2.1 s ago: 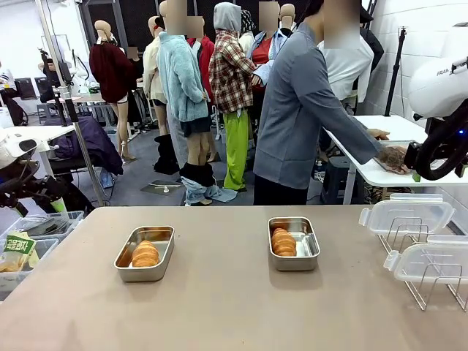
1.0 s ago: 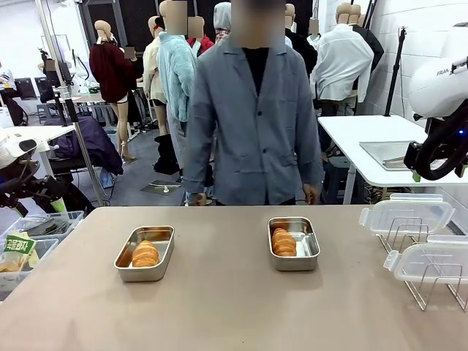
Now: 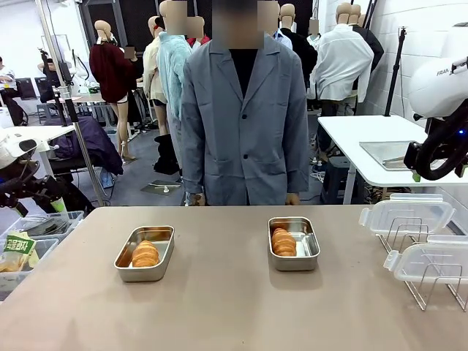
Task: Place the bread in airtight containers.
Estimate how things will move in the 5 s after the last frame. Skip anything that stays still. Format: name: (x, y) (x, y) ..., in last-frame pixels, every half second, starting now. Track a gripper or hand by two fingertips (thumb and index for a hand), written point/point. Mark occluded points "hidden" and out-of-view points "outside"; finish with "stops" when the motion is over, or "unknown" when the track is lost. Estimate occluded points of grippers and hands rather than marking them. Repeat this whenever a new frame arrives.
clear plastic lid: (439, 261) (439, 261) (439, 261) (439, 261) (439, 261) (439, 261) (439, 261) (439, 260) (437, 254) (438, 244) (440, 231)
hand on the left: (202, 205)/(198, 213) (215, 204)/(210, 212) (207, 204)/(203, 212) (203, 205)/(199, 213) (201, 207)/(197, 215) stops
hand on the right: (287, 205)/(292, 212) (302, 205)/(307, 212) (289, 206)/(294, 213) (285, 206)/(290, 213) (282, 206)/(287, 214) stops
robot's right gripper: (458, 177)/(417, 181) (457, 177)/(419, 182) (458, 192)/(442, 213) (456, 193)/(442, 213) (440, 209)/(465, 232) (438, 224)/outside (426, 240)/(447, 265) (427, 245)/(439, 261) (439, 248)/(442, 251) (441, 238)/(443, 241) (448, 221)/(450, 224)

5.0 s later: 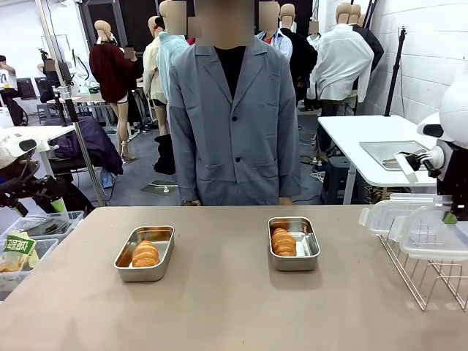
clear plastic lid: (440, 231) (438, 195) (388, 139) (330, 130) (315, 131) (316, 137) (285, 143) (254, 155) (226, 152) (214, 154) (230, 171)
hand on the left: (200, 208)/(196, 216) (202, 207)/(198, 215) (232, 187)/(233, 196) (263, 150)/(262, 169) (270, 139)/(279, 149) (273, 142)/(285, 148) (257, 151)/(264, 173) (239, 148)/(235, 159) (207, 150)/(220, 157) (195, 153)/(210, 160) (212, 169)/(219, 176)
hand on the right: (281, 207)/(285, 214) (283, 207)/(288, 214) (307, 198)/(313, 200) (335, 161)/(325, 177) (338, 146)/(328, 159) (338, 146)/(327, 153) (307, 124)/(302, 132) (276, 148)/(282, 156) (250, 148)/(244, 157) (236, 151)/(231, 160) (250, 168)/(252, 175)
robot's right gripper: (448, 221)/(450, 224) (449, 191)/(451, 195) (402, 129)/(404, 132) (324, 123)/(325, 126) (309, 126)/(309, 129) (320, 122)/(322, 132) (388, 123)/(402, 141) (409, 160)/(420, 178) (412, 170)/(422, 188) stops

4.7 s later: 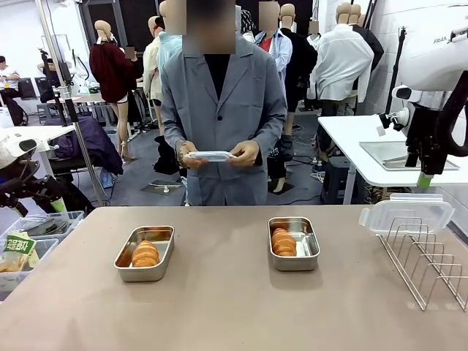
clear plastic lid: (210, 156) (244, 182) (278, 208) (287, 221) (291, 230) (293, 235) stops
hand on the left: (192, 154)/(206, 161) (225, 179)/(227, 187) (259, 204)/(248, 213) (268, 216)/(255, 224) (271, 224)/(259, 231) (273, 229)/(263, 241) (285, 230)/(281, 249) (302, 234)/(299, 256) (301, 231)/(292, 253) (252, 212)/(243, 228) (194, 204)/(189, 211)
hand on the right: (232, 153)/(227, 161) (263, 177)/(268, 184) (294, 202)/(309, 207) (303, 213)/(319, 218) (306, 221)/(322, 225) (309, 226)/(322, 236) (299, 217)/(310, 231) (291, 212)/(300, 221) (292, 213)/(302, 219) (292, 206)/(303, 212) (290, 204)/(295, 212)

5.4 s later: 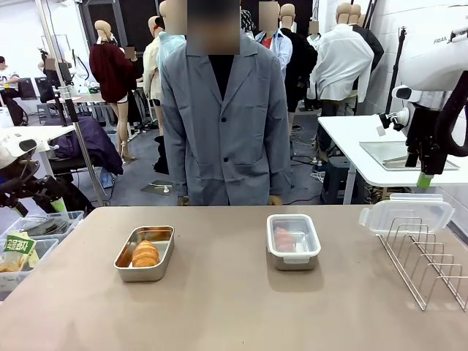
clear plastic lid: (408, 216) (408, 216) (408, 216) (408, 215) (407, 214) (407, 213) (408, 208) (409, 182) (391, 154) (355, 153) (320, 151)
hand on the left: (186, 206)/(183, 214) (184, 206)/(180, 214) (201, 206)/(197, 214) (202, 206)/(198, 214) (204, 207)/(200, 214) (205, 207)/(201, 214) (204, 207)/(201, 214) (203, 207)/(199, 214) (210, 200)/(209, 207) (229, 184)/(236, 189) (248, 167)/(264, 170)
hand on the right: (270, 205)/(275, 212) (271, 204)/(276, 211) (283, 205)/(288, 212) (284, 205)/(290, 212) (286, 205)/(291, 213) (287, 205)/(292, 213) (286, 205)/(291, 213) (285, 205)/(290, 213) (289, 198)/(293, 206) (301, 180)/(300, 188) (313, 162)/(307, 170)
robot's right gripper: (411, 168)/(421, 187) (411, 168)/(421, 187) (409, 169)/(419, 187) (398, 183)/(407, 202) (392, 195)/(400, 212) (391, 197)/(396, 207) (395, 197)/(396, 200) (403, 168)/(405, 171) (366, 128)/(369, 131) (294, 135)/(296, 138) (285, 134)/(286, 137)

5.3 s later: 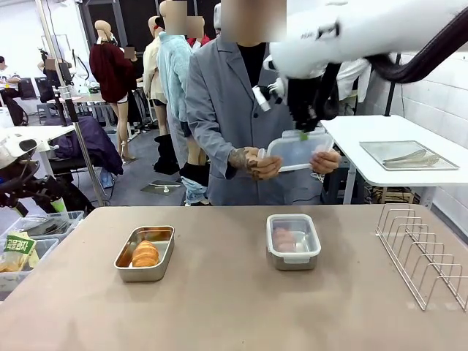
clear plastic lid: (298, 151) (257, 146) (216, 146) (200, 154) (196, 157) (180, 173) (162, 197) (155, 218) (148, 238) (145, 246) (145, 246)
hand on the left: (260, 157)/(280, 159) (233, 144)/(242, 151) (201, 139)/(210, 148) (179, 152)/(197, 159) (177, 155)/(195, 162) (166, 169)/(166, 174) (151, 190)/(134, 195) (143, 211)/(126, 216) (134, 231)/(119, 238) (139, 235)/(113, 246) (150, 224)/(128, 238)
hand on the right: (320, 151)/(312, 159) (274, 139)/(277, 150) (243, 136)/(238, 150) (224, 150)/(216, 159) (217, 154)/(212, 162) (200, 171)/(203, 180) (182, 195)/(191, 204) (175, 213)/(185, 224) (168, 231)/(179, 244) (164, 239)/(172, 255) (149, 248)/(150, 269)
robot's right gripper: (298, 133)/(302, 140) (386, 135)/(410, 145) (408, 159)/(436, 168) stops

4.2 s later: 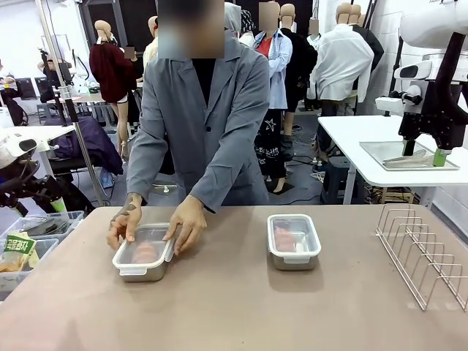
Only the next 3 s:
hand on the left: (130, 239)/(116, 247) (144, 232)/(111, 245) (152, 219)/(146, 230) (159, 219)/(146, 224) (171, 210)/(164, 217) (179, 206)/(175, 214) (182, 207)/(178, 214)
hand on the right: (165, 238)/(176, 252) (163, 240)/(169, 257) (135, 256)/(133, 279) (146, 245)/(150, 263) (229, 217)/(234, 227) (269, 205)/(274, 212) (268, 207)/(273, 214)

